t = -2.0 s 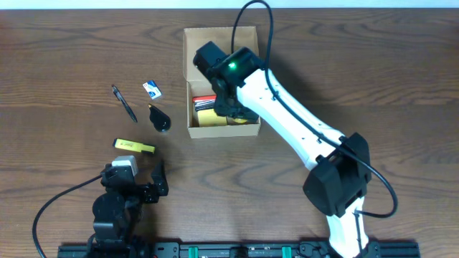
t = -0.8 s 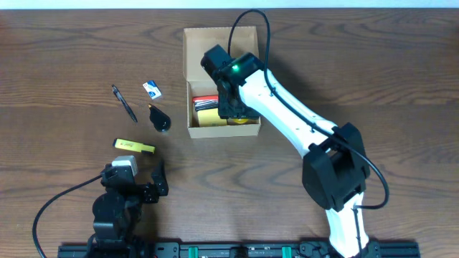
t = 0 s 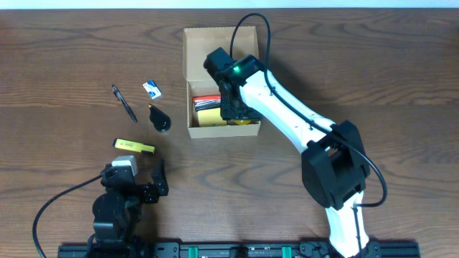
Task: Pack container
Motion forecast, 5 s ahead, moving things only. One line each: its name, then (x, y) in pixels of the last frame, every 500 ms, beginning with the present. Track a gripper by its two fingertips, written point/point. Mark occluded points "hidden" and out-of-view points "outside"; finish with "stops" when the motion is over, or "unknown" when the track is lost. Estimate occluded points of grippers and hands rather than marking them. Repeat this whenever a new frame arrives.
robot's right gripper: (235, 116)/(252, 116) (235, 116)/(252, 116) (234, 115)/(252, 116) (233, 115)/(253, 116) (232, 115)/(253, 116) (227, 86)/(237, 87) (243, 47)/(243, 47) (277, 66)/(277, 66) (284, 84)/(284, 84) (293, 73)/(293, 73) (276, 86)/(305, 66)

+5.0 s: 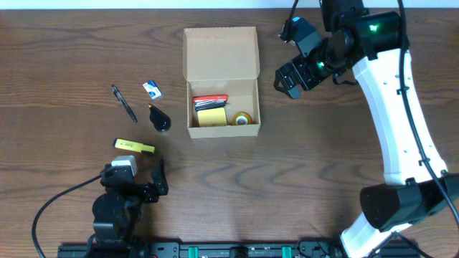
robot's left gripper: (127, 161)/(161, 159) (133, 145)/(164, 145) (115, 130)/(151, 124) (105, 88)/(141, 80) (125, 92)/(154, 79) (138, 89)/(165, 75) (132, 91)/(159, 78) (136, 95)/(161, 83) (140, 95)/(156, 87) (145, 94)/(152, 91) (146, 82)/(152, 80)

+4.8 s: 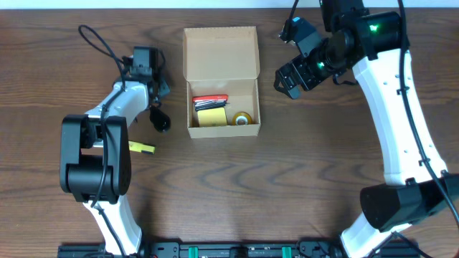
small blue and white staple box: hidden hidden hidden hidden (239, 91) (245, 92) (249, 94) (249, 95) (247, 103) (245, 109) (245, 109)
robot's left gripper: (147, 91)/(153, 88) (155, 56)/(162, 55) (198, 71)/(204, 75) (223, 84)/(227, 89) (236, 86)/(238, 92) (242, 86)/(243, 93) (248, 91)/(249, 98) (247, 91)/(248, 98) (246, 87)/(248, 102) (236, 79)/(242, 96) (175, 52)/(193, 66)

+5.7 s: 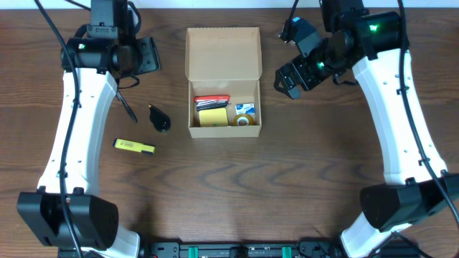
black correction tape dispenser: (159, 119) (159, 119) (159, 119) (159, 119) (159, 119) (159, 119) (158, 120) hidden (217, 85) (223, 99) (223, 109)
robot's left gripper: (131, 62)/(155, 57) (114, 86)/(138, 76) (133, 115)/(153, 98) (146, 126)/(165, 107) (153, 133)/(168, 114) (157, 129)/(166, 119) (152, 128)/(163, 120) (151, 54)/(167, 55) (200, 76)/(208, 88) (211, 96)/(214, 109) (214, 104)/(215, 118)

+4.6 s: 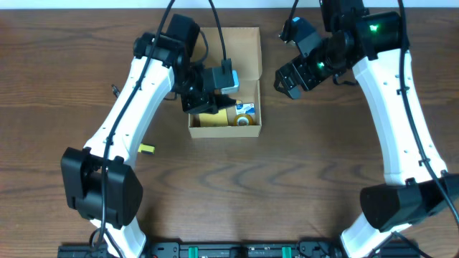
black correction tape dispenser: (224, 102) (223, 110) (222, 114) (222, 115) stops
robot's left gripper: (213, 97)/(215, 110) (214, 104)/(215, 117) (212, 108)/(214, 120) (212, 109)/(214, 121) (213, 107)/(215, 123) (215, 105)/(217, 122) (207, 52)/(216, 73) (144, 56)/(166, 63) (110, 95)/(131, 85) (116, 114)/(134, 102) (114, 105)/(131, 95)

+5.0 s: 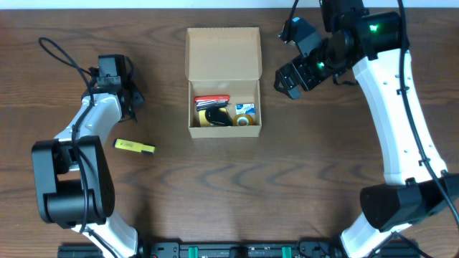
black pen: (124, 103) (124, 103) (124, 103) hidden hidden (226, 77) (226, 85) (222, 91) stops
robot's left gripper: (114, 105)/(131, 95) (121, 109)/(135, 102) (128, 108)/(132, 106) (134, 99)/(135, 99) (163, 33)/(163, 34) (212, 71)/(213, 72) (218, 86)/(218, 87) (214, 91)/(214, 92) (213, 86)/(214, 98) (214, 88)/(214, 88) (189, 47)/(189, 48)

